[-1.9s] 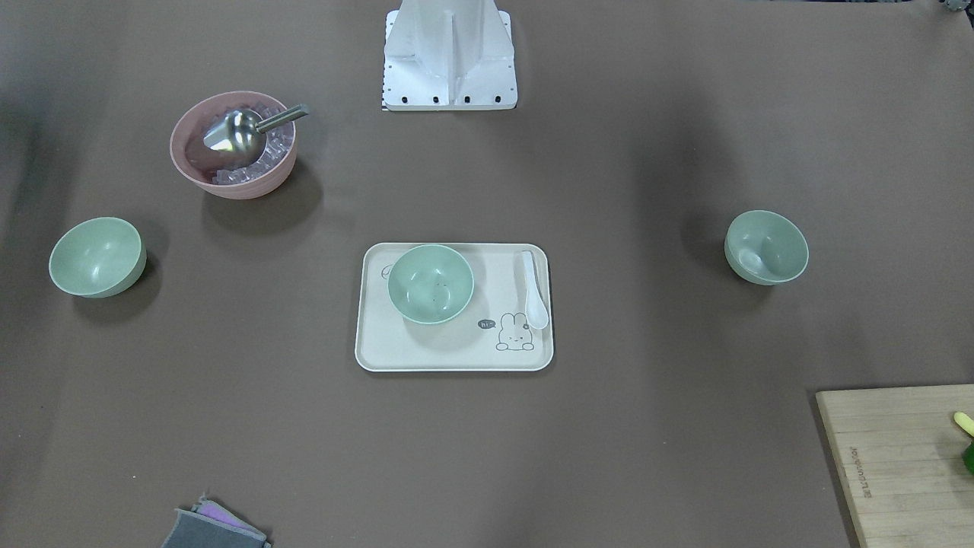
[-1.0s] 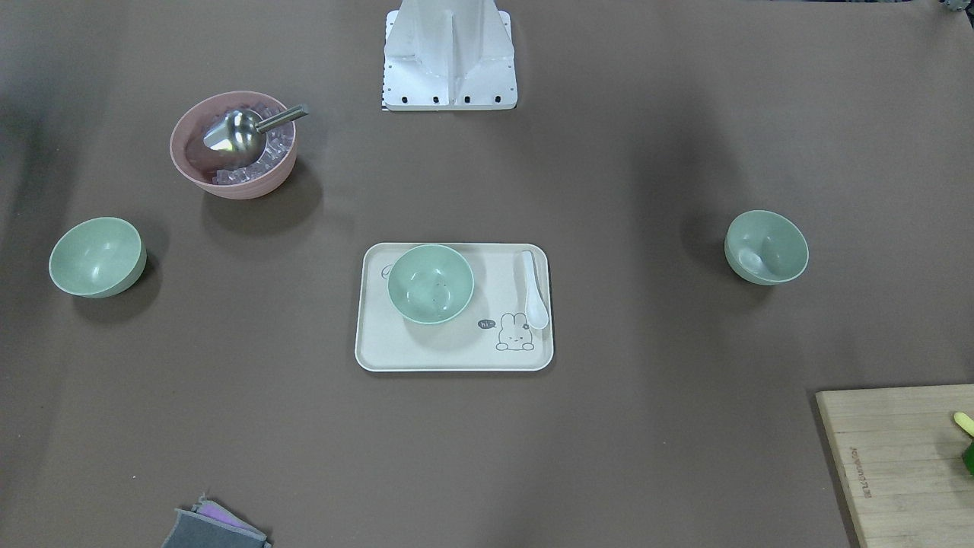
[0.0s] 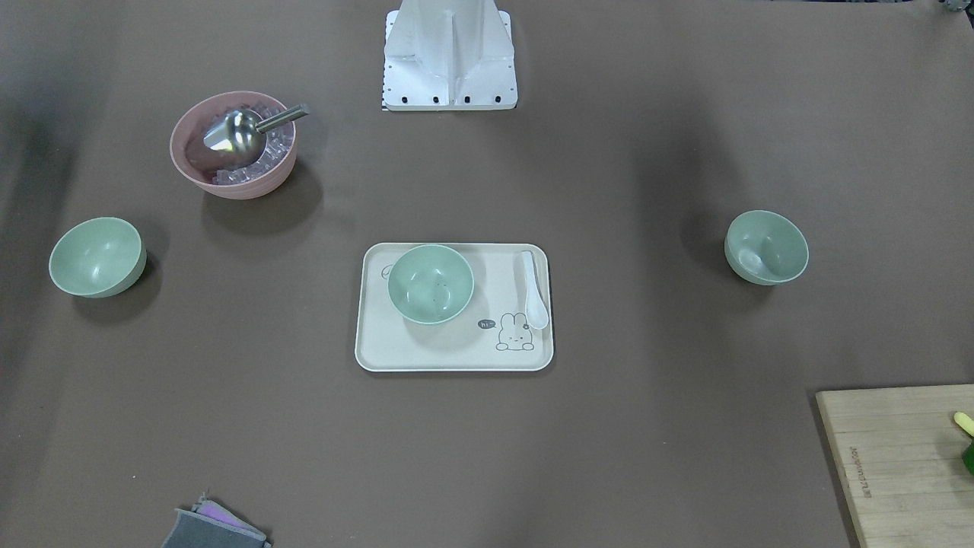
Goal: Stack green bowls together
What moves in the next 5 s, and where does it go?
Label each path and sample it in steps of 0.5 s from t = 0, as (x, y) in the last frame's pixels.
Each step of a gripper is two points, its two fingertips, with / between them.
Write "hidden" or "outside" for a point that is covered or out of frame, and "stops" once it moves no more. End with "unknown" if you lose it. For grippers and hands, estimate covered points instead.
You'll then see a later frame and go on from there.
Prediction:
robot's left gripper: outside outside outside (952, 247)/(898, 229) (873, 246)/(826, 232) (843, 246)/(797, 235) (831, 250)/(787, 241) (829, 253)/(786, 244) (822, 256)/(787, 249) (802, 255)/(801, 254) (796, 253)/(795, 252)

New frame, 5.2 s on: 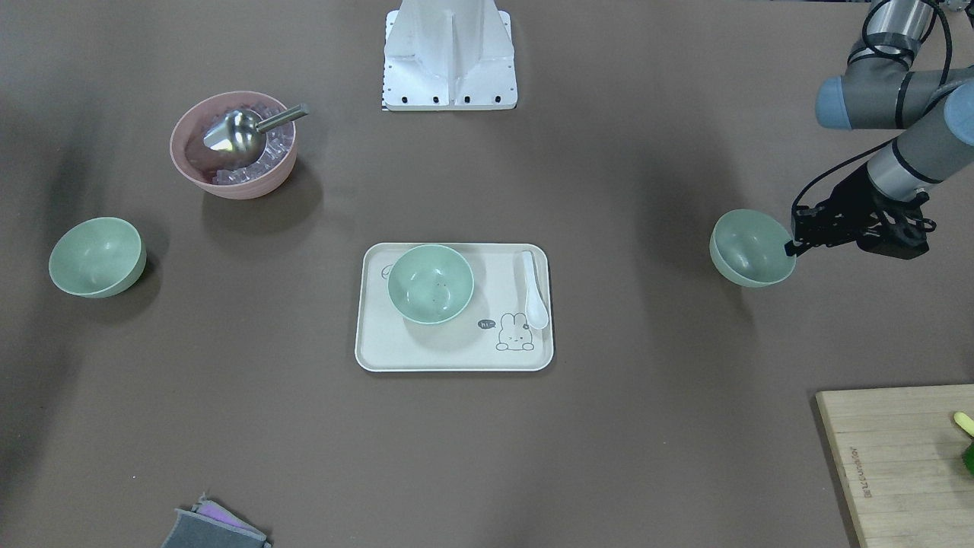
green bowl: (752, 248) (657, 246) (562, 244) (484, 245) (455, 256) (428, 267) (428, 275) stops
robot's left gripper: (789, 253)/(787, 253) (738, 256)/(737, 256) (623, 247)/(621, 248) (515, 237)/(513, 238) (470, 248)/(468, 249) (469, 253)/(467, 253) (468, 263)/(466, 263) stops

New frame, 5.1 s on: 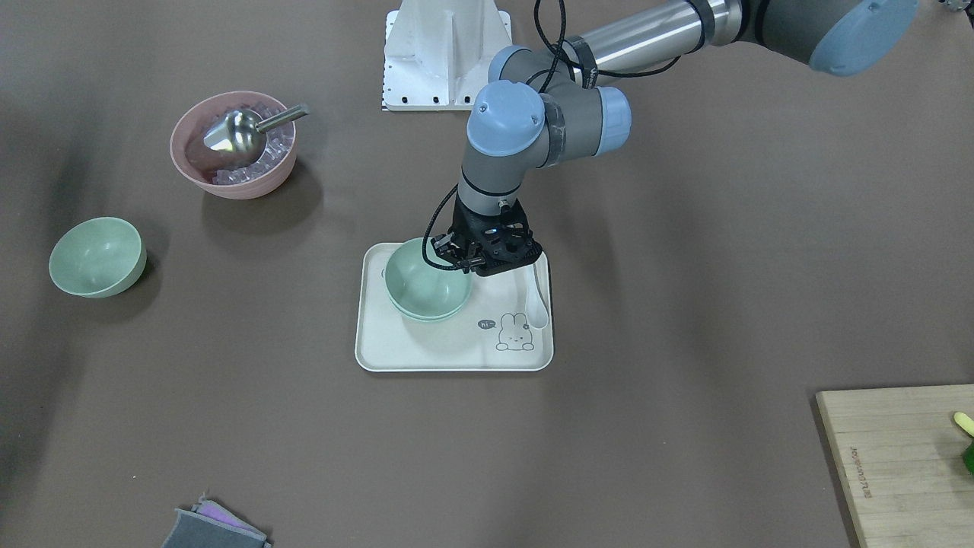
robot's left gripper: (467, 268)/(465, 269) (466, 268)/(464, 268) (463, 265)/(461, 265) (465, 264)/(460, 265) (474, 256)/(447, 261) (547, 231)/(495, 236) (716, 219)/(663, 211) (827, 212)/(773, 198) (841, 212)/(787, 197) stops
robot's right gripper: outside outside outside outside outside outside (4, 254)/outside (63, 257)/(5, 259) (87, 258)/(37, 259) (88, 257)/(45, 259) (76, 258)/(62, 259)

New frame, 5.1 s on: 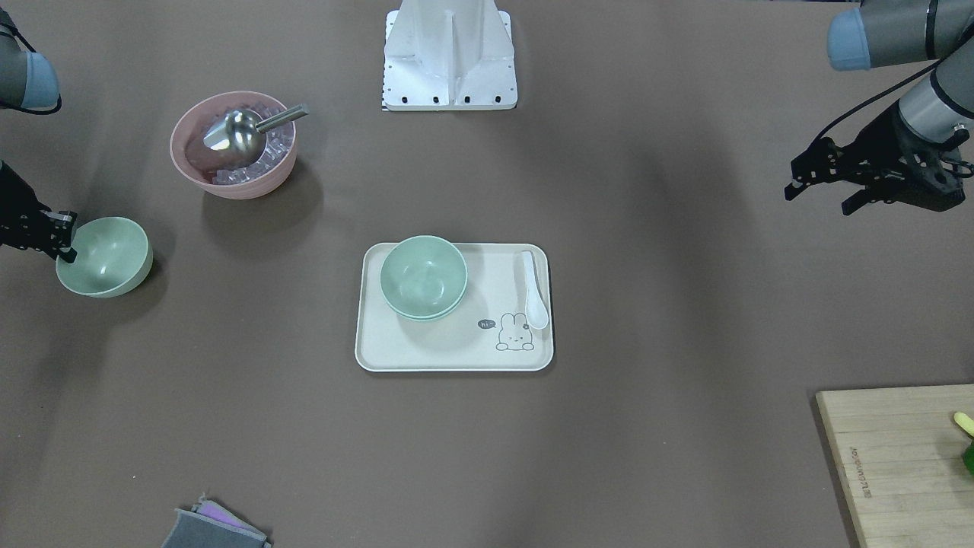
green bowl: (105, 257) (127, 269) (155, 280) (238, 273) (321, 267) (385, 263) (417, 260) (419, 263) stops
robot's left gripper: (841, 212)/(787, 197) (843, 211)/(789, 197) (911, 216)/(855, 199) outside/(963, 187) outside stops
robot's right gripper: (74, 258)/(65, 259) (81, 263)/(78, 264) (116, 285)/(113, 285) (177, 290)/(174, 289) (284, 269)/(282, 268) (358, 257)/(356, 256) (379, 255)/(377, 254) (380, 259)/(378, 258) stops

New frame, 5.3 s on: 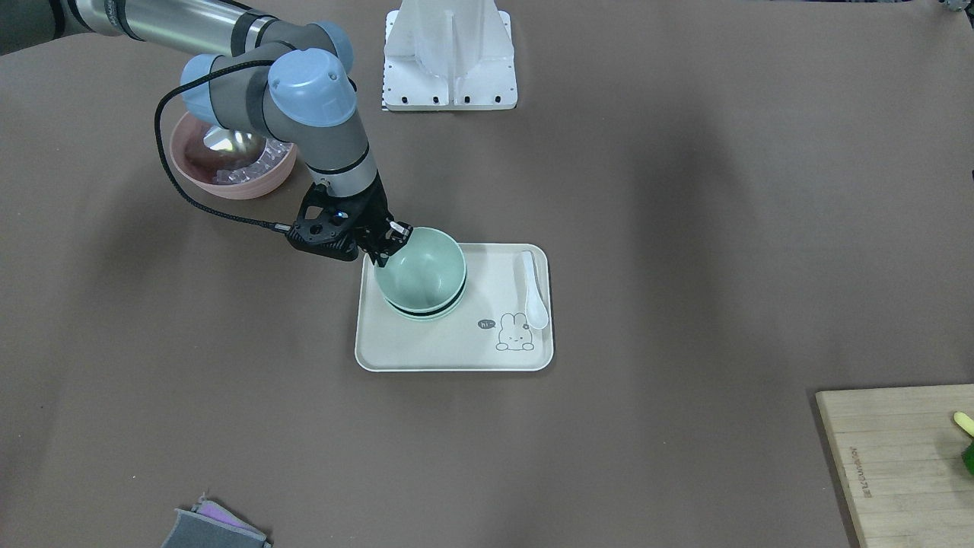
robot's right gripper: (382, 263)/(380, 262) (383, 264)/(381, 264) (385, 266)/(383, 265) (385, 266)/(383, 266) (386, 266)/(384, 265) (392, 274)/(372, 270) (409, 271)/(355, 262) (380, 275)/(323, 269) (278, 286)/(218, 283) (98, 292)/(30, 293) outside

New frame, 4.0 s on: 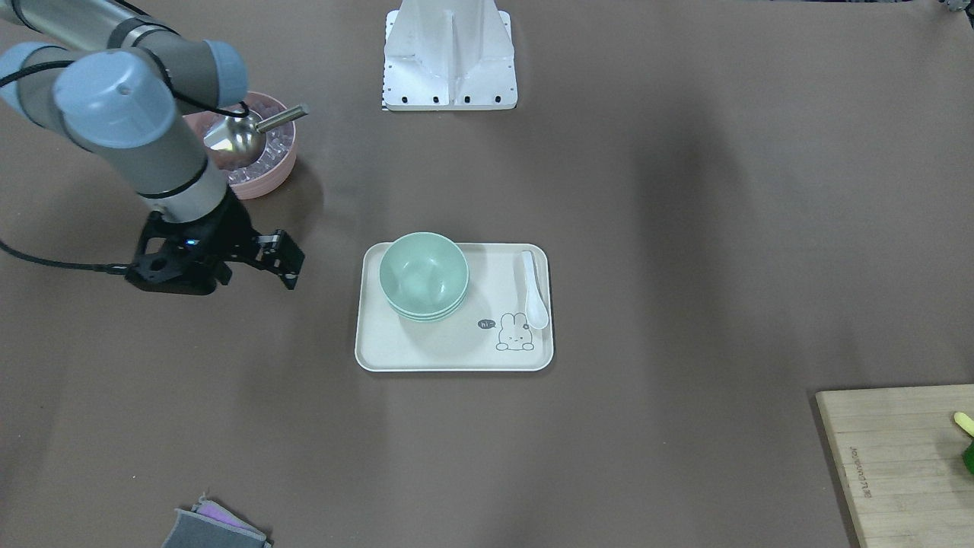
robot's right gripper: (289, 285)/(229, 281) (112, 293)/(45, 294) outside outside outside stops

